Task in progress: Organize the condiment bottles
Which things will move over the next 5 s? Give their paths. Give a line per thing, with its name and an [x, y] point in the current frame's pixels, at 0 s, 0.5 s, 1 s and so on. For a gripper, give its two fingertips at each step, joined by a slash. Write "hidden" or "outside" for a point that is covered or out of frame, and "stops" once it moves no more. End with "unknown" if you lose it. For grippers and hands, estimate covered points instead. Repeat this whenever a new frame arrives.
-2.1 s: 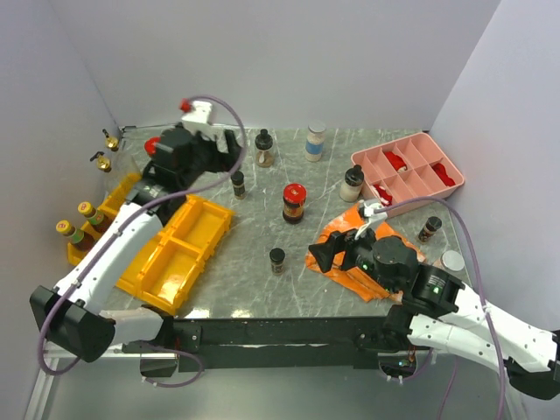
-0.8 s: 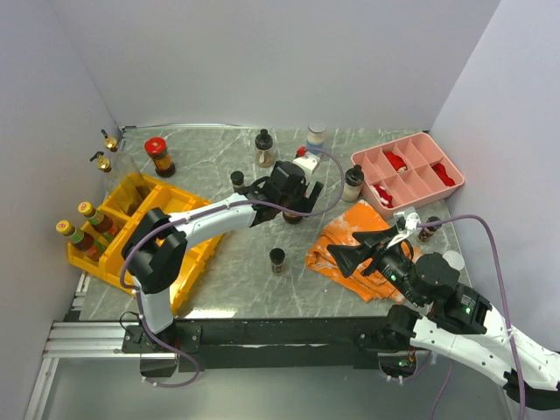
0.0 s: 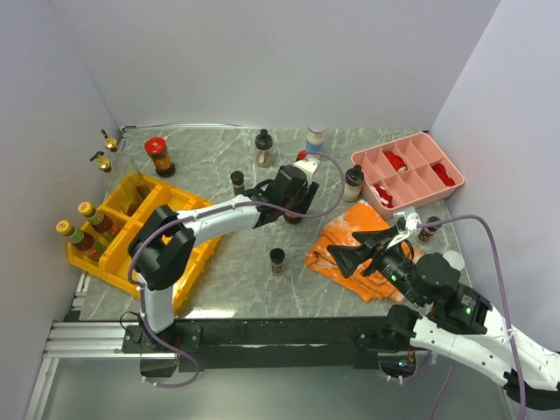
red-lidded sauce jar: [294, 203] [283, 199] hidden hidden hidden hidden hidden hidden [157, 213] stops
robot's left gripper: [288, 192]/[306, 202] [269, 176]/[289, 185] [191, 142]/[216, 142] [154, 183]/[176, 176] [140, 195]/[161, 185] [139, 201]/[159, 190] [143, 208]/[162, 197] [141, 211]/[164, 197] [139, 177]/[168, 162] [159, 144]/[189, 137] [142, 135]/[170, 127]

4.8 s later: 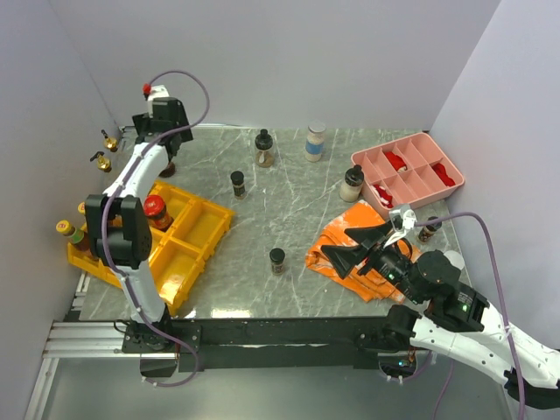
red-lidded sauce jar: [160, 157] [160, 157] [161, 156] [171, 158] [189, 165] [181, 167] [177, 175] [173, 185] [171, 193] stops
robot's left gripper: [151, 140]/[179, 133] [139, 140]/[166, 131] [147, 151]/[171, 143] [156, 149]/[174, 144] [177, 157]/[197, 154] [167, 161]/[188, 157] [158, 169]/[180, 164] [156, 185]/[178, 180] [156, 189]/[177, 183] [155, 191]/[177, 184] [149, 170]/[179, 160]
robot's right gripper: [321, 245]/[344, 229] [323, 242]/[346, 227] [323, 241]/[347, 225] [325, 240]/[348, 224] [326, 240]/[350, 224] [328, 243]/[350, 227] [333, 246]/[353, 230] [334, 248]/[353, 231] [334, 249]/[353, 232] [333, 250]/[352, 233] [325, 248]/[345, 234]

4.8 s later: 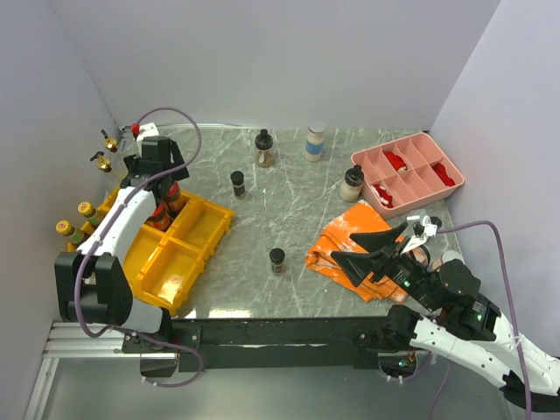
robot's left gripper: [148, 179]/[177, 170] [182, 148]/[211, 144] [228, 172]/[253, 178] [224, 173]/[253, 179] [235, 178]/[263, 188] [236, 182]/[264, 192] [232, 179]/[261, 189] [230, 178]/[260, 188] [219, 172]/[251, 181] [204, 168]/[238, 174] [196, 167]/[230, 170]
robot's right gripper: [331, 251]/[349, 234] [314, 233]/[342, 227] [302, 233]/[333, 227] [342, 203]/[373, 212] [437, 202]/[460, 231] [452, 233]/[466, 265] [445, 245]/[458, 276] [445, 247]/[456, 274] [450, 247]/[460, 268] [419, 202]/[438, 218] [311, 183]/[332, 183]

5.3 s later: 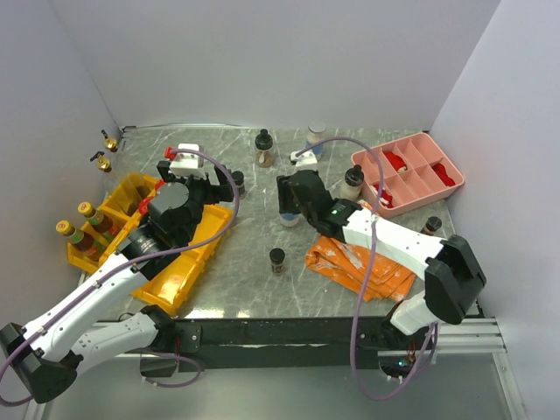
robot's left gripper: [194, 167]/[229, 169] [197, 168]/[231, 171] [230, 171]/[261, 180] [268, 189]/[295, 200] [272, 198]/[296, 209] [269, 201]/[287, 207] [227, 185]/[248, 187] [185, 196]/[205, 193] [191, 192]/[210, 187] [188, 194]/[207, 188] [186, 202]/[206, 197]
robot's right gripper: [281, 196]/[301, 192] [269, 205]/[294, 199] [294, 198]/[325, 192] [326, 222]/[354, 214] [330, 226]/[358, 218] [330, 227]/[359, 219] stops

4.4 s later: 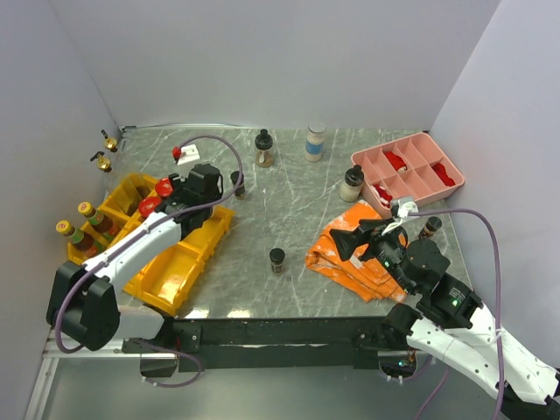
white jar with blue label: [315, 142] [315, 142] [315, 142] [315, 142] [315, 142] [315, 142] [315, 142] [309, 155] [293, 181] [251, 224] [236, 251]
robot's left gripper: [189, 192]/[208, 187] [186, 201]/[205, 196] [188, 204]/[211, 199] [188, 187]/[219, 180] [201, 182]/[230, 188] [205, 186]/[233, 194] [203, 186]/[231, 193] [200, 185]/[228, 191] [196, 185]/[224, 190] [176, 184]/[207, 185] [161, 184]/[194, 182]
robot's right gripper: [331, 229]/[359, 220] [329, 231]/[356, 221] [330, 231]/[357, 221] [322, 220]/[352, 214] [324, 148]/[355, 148] [307, 125]/[334, 123] [305, 126]/[328, 126] [310, 138]/[328, 136] [284, 169]/[303, 162] [241, 218]/[259, 207] [226, 249]/[243, 236]

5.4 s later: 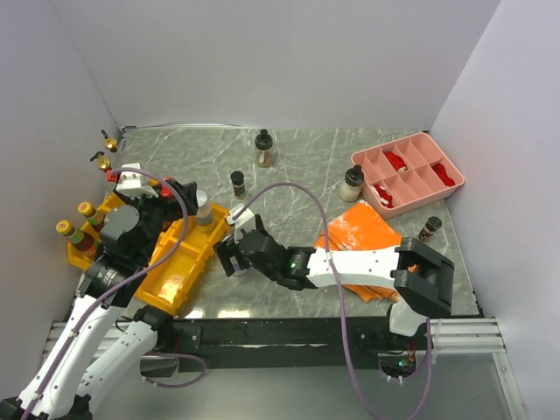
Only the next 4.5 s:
white jar with blue label: [235, 255] [235, 255] [235, 255] [235, 255] [233, 252] [228, 236] [206, 221] [193, 217] [192, 222] [192, 225]
robot's left gripper: [162, 185]/[194, 182] [175, 193]/[207, 193] [202, 215]/[231, 219] [223, 236]/[251, 242] [228, 240]/[247, 245] [217, 227]/[238, 231] [192, 202]/[214, 201] [177, 201]/[198, 200] [180, 213]/[199, 209] [176, 217]/[198, 210]
robot's right gripper: [219, 255]/[244, 236] [247, 236]/[276, 218] [285, 237]/[315, 223] [303, 234]/[333, 221] [304, 236]/[334, 224] [304, 236]/[334, 224] [307, 237]/[337, 224] [309, 241]/[337, 228] [310, 247]/[337, 232] [308, 249]/[335, 234]

